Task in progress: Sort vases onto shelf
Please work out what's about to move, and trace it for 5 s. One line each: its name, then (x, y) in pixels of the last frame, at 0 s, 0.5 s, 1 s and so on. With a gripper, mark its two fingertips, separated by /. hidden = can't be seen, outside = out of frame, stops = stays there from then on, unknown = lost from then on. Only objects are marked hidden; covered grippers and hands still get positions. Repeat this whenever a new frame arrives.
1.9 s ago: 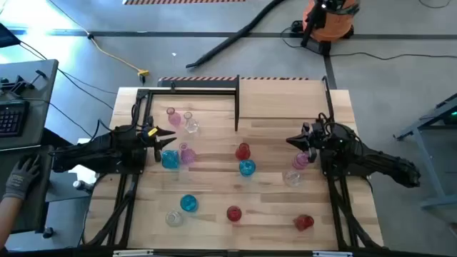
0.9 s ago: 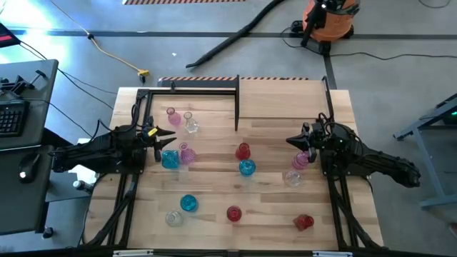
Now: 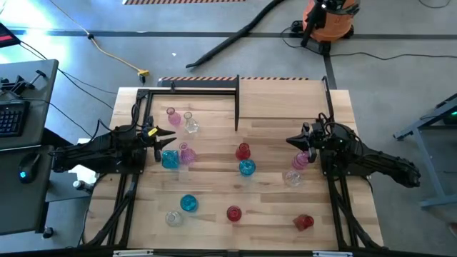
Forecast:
robot's right gripper: (286, 140)/(286, 140) (286, 140)/(286, 140) (286, 140)/(286, 140) (286, 140)/(286, 140) (286, 140)/(286, 140) (286, 139)/(286, 139) (286, 137)/(286, 137) (290, 130)/(290, 130) (309, 118)/(309, 118) (329, 112)/(329, 112) (324, 113)/(324, 113)

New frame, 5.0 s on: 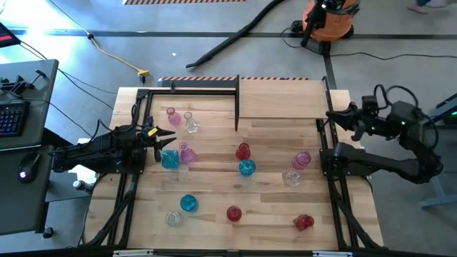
robot's right gripper: (324, 113)/(324, 113) (313, 126)/(313, 126) (312, 136)/(312, 136) (314, 142)/(314, 142) (314, 151)/(314, 151) (314, 154)/(314, 154) (312, 152)/(315, 152) (311, 152)/(314, 151) (311, 150)/(315, 149) (309, 154)/(313, 153) (308, 154)/(311, 153)

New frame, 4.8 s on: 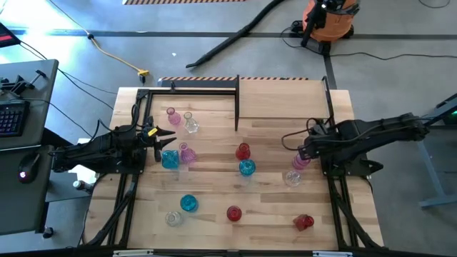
pink ribbed glass vase: (301, 160) (300, 161) (299, 161) (300, 161) (300, 160) (301, 153) (302, 145) (303, 135) (303, 122) (304, 108) (308, 99)
robot's right gripper: (309, 154)/(312, 153) (307, 154)/(311, 153) (303, 156)/(307, 156) (305, 157)/(306, 157) (306, 156)/(306, 156) (306, 149)/(307, 149) (306, 140)/(306, 140) (314, 129)/(314, 129) (318, 116)/(318, 116) (312, 101)/(312, 101) (315, 92)/(315, 92)

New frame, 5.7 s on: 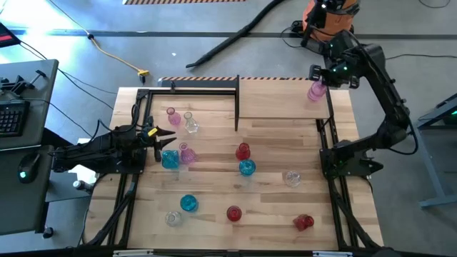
robot's right gripper: (322, 85)/(322, 85) (322, 81)/(322, 82) (318, 80)/(318, 80) (319, 79)/(319, 79) (318, 79)/(318, 79) (318, 79)/(319, 80) (317, 79)/(319, 80) (318, 77)/(320, 78) (318, 75)/(320, 76) stops

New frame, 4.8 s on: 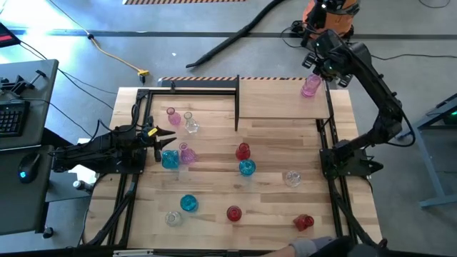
robot's right gripper: (319, 74)/(321, 74) (313, 78)/(315, 78) (292, 97)/(294, 97) (272, 117)/(274, 117) (255, 130)/(257, 130) (246, 139)/(248, 139) (250, 133)/(252, 133) (255, 127)/(257, 126) (257, 120)/(258, 119) (263, 120)/(264, 119) (269, 129)/(270, 129)

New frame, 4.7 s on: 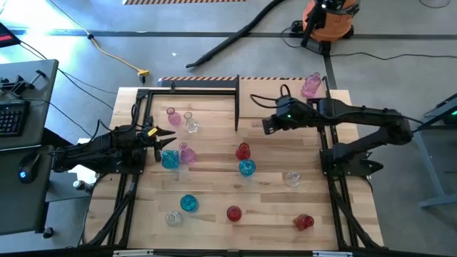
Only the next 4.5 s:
robot's right gripper: (267, 122)/(268, 122) (266, 134)/(268, 133) (259, 139)/(260, 139) (254, 143)/(257, 143) (246, 147)/(249, 146) (246, 147)/(248, 146) (246, 147)/(248, 147) (243, 148)/(245, 147) stops

